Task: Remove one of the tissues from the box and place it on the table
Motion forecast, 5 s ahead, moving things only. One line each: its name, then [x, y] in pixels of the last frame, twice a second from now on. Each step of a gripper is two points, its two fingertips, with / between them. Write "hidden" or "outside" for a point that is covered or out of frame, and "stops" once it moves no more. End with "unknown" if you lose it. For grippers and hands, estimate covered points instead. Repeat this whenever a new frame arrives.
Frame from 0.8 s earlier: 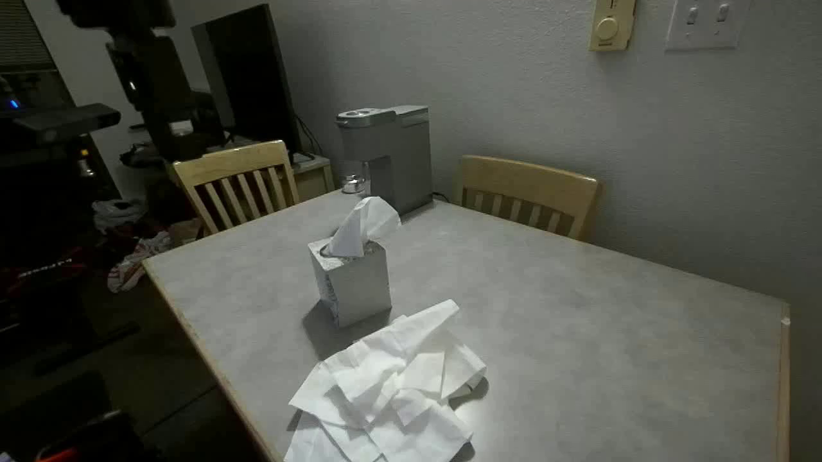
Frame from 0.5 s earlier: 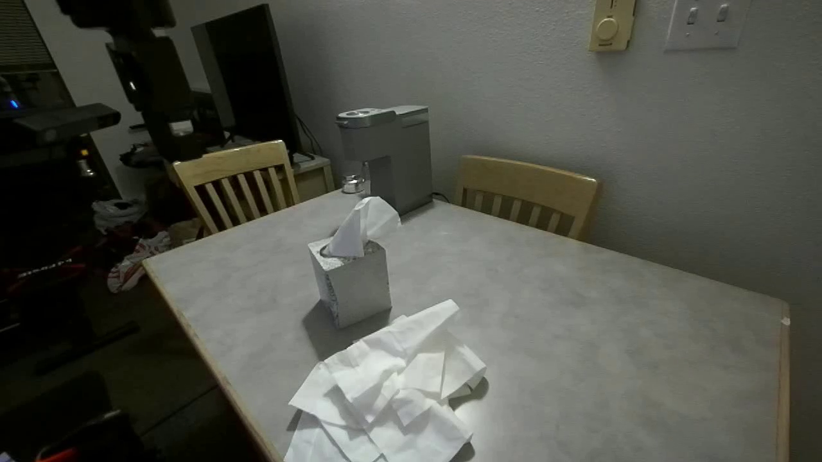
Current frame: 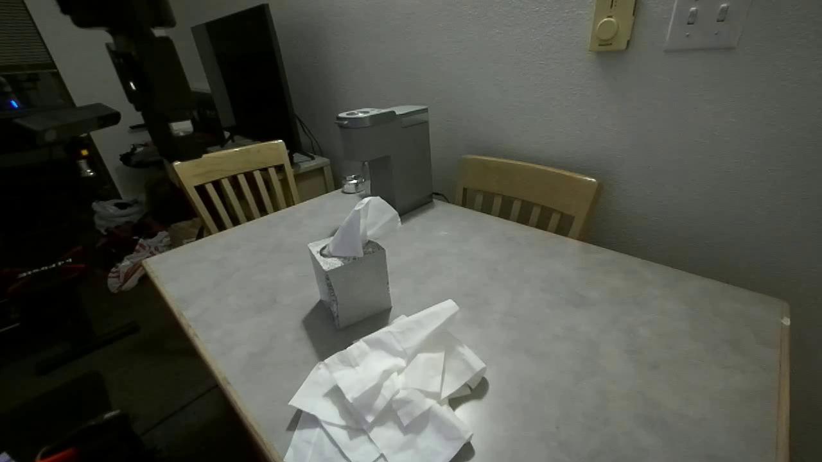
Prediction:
gripper: [193, 155]/[168, 143] [197, 154]/[172, 142] [236, 169]/[206, 157] [279, 181]/[243, 171] [285, 176]/[249, 166] [305, 176]/[268, 168] [352, 149]/[315, 147] [371, 139]/[336, 142] [371, 166]/[340, 167] [380, 218]/[350, 212] [379, 213]/[349, 207]

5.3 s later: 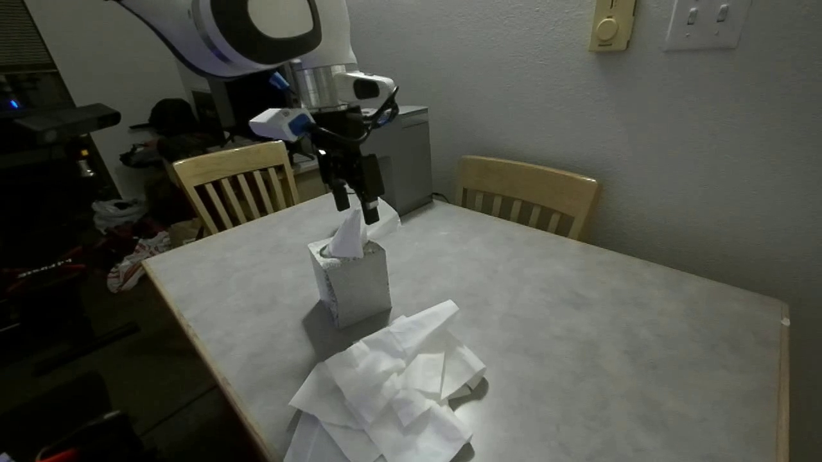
white tissue: [363, 227] [363, 227] [364, 228] [366, 228] [379, 218] [386, 187] [413, 168] [416, 240] [402, 367] [414, 388] [419, 388]
tissue box: [351, 281] [351, 281] [351, 281] [352, 282] [374, 289] stops
gripper: [373, 220]/[345, 209] [372, 228]/[347, 215] [367, 227]/[356, 222] [362, 224]/[362, 223] [372, 202]/[372, 202] [382, 150]/[381, 150] [403, 102]/[403, 102] [415, 179]/[415, 179] [398, 302]/[398, 302] [408, 329]/[407, 328] [421, 340]/[399, 325]

